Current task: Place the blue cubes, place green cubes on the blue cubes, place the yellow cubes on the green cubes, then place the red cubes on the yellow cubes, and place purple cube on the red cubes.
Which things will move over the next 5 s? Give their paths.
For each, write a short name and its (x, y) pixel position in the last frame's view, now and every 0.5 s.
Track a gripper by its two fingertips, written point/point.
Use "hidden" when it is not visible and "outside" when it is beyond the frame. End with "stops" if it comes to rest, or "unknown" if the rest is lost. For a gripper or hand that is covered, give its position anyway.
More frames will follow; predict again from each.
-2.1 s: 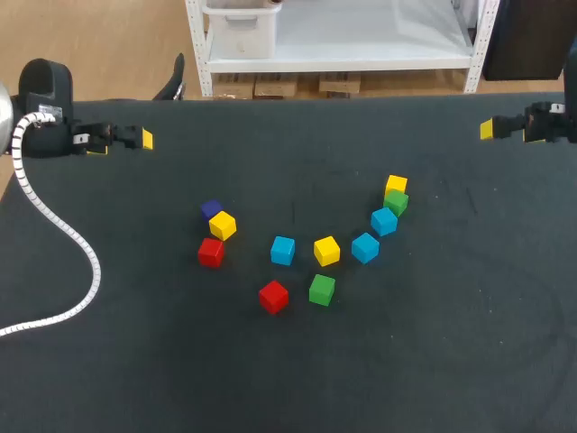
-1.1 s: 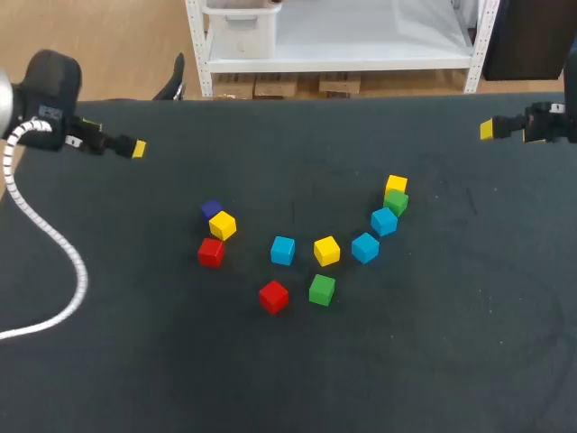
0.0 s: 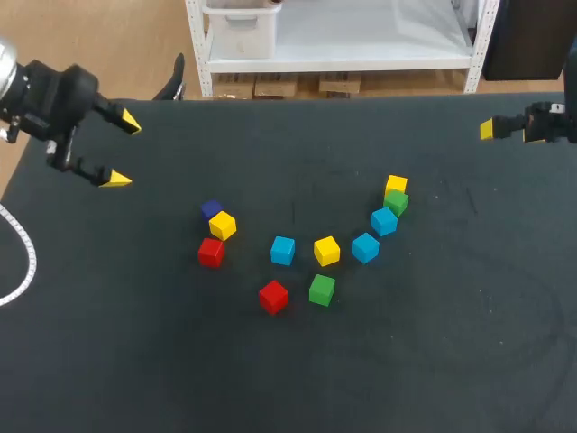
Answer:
robot's left gripper: (136, 130)/(127, 179) (161, 132)/(135, 177) (164, 130)/(144, 170) stops
robot's right gripper: (485, 135)/(525, 138) (485, 135)/(525, 138) (485, 135)/(525, 138) (485, 135)/(525, 138) (471, 138)/(509, 124) (494, 155)/(515, 121) (496, 155)/(496, 116) (464, 181)/(440, 136) (437, 225)/(395, 183) (411, 250)/(365, 217) (391, 252)/(350, 219)

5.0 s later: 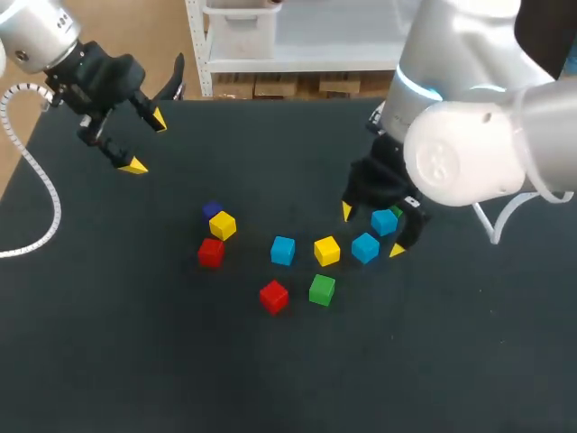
light blue cube: (365, 248) (365, 248) (363, 246) (350, 235) (327, 218) (324, 215) stops
robot's right gripper: (391, 252)/(350, 219) (384, 251)/(356, 226) (374, 248)/(360, 235) (360, 230)/(353, 217) (335, 223)/(335, 209) (328, 219)/(332, 204) stops

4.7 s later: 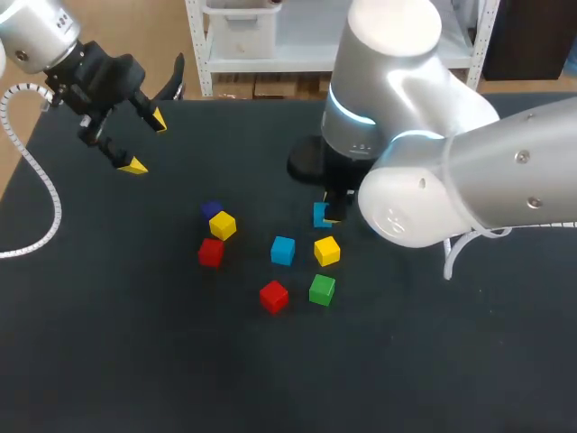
robot's right gripper: (331, 219)/(331, 205) (331, 219)/(331, 205) (331, 221)/(331, 202) (329, 217)/(329, 203) (329, 221)/(330, 198) (356, 219)/(347, 177) (389, 223)/(369, 183) (402, 235)/(381, 201) (402, 235)/(382, 207) (399, 232)/(382, 211) (395, 228)/(385, 216)

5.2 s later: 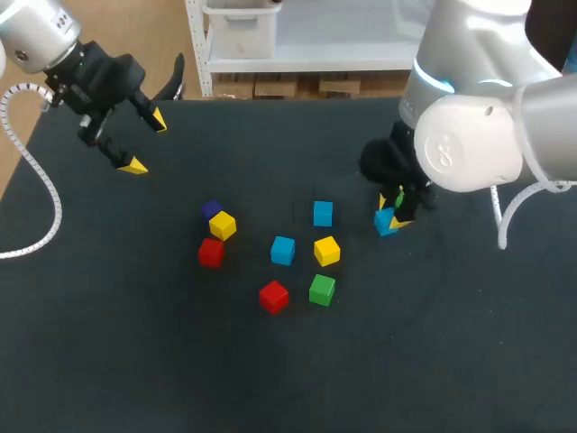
light blue cube: (387, 222) (360, 216) (355, 215) stops
robot's right gripper: (394, 226)/(386, 213) (365, 221)/(363, 207) (354, 218)/(352, 204) (357, 218)/(355, 204) (356, 218)/(354, 204) (355, 219)/(353, 205) (354, 218)/(352, 204) (356, 219)/(354, 205) (356, 219)/(354, 205) (356, 220)/(353, 203) (357, 225)/(353, 200)

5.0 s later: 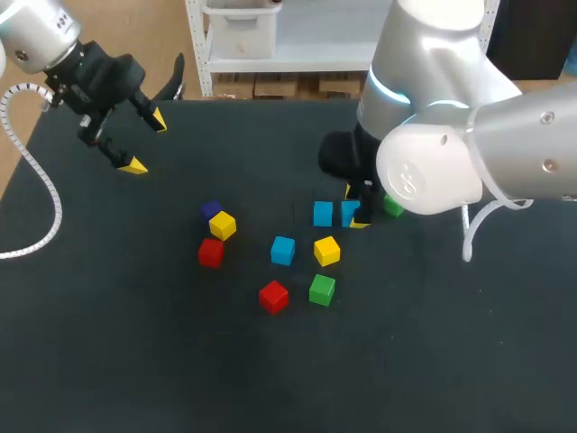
robot's left gripper: (162, 129)/(144, 169) (162, 129)/(144, 169) (162, 129)/(144, 169) (162, 129)/(144, 169) (205, 138)/(184, 176) (245, 165)/(230, 205) (260, 191)/(244, 232) (274, 206)/(256, 248) (281, 222)/(262, 265) (281, 229)/(270, 255) (286, 232)/(276, 256)
robot's right gripper: (357, 225)/(353, 200) (374, 214)/(369, 176) (412, 197)/(404, 162) (427, 198)/(416, 162) stops

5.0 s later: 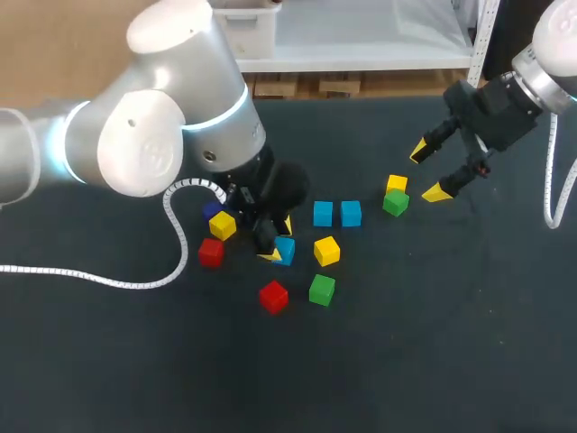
light blue cube: (283, 251) (277, 235) (267, 214) (280, 206) (290, 209) (294, 211) stops
robot's left gripper: (286, 232)/(276, 256) (278, 224)/(273, 238) (265, 203)/(264, 216) (278, 196)/(277, 209) (289, 199)/(288, 213) (292, 202)/(291, 215) (292, 203)/(291, 216) (293, 203)/(292, 215) (294, 203)/(293, 216) (295, 203)/(293, 216) (296, 202)/(293, 220)

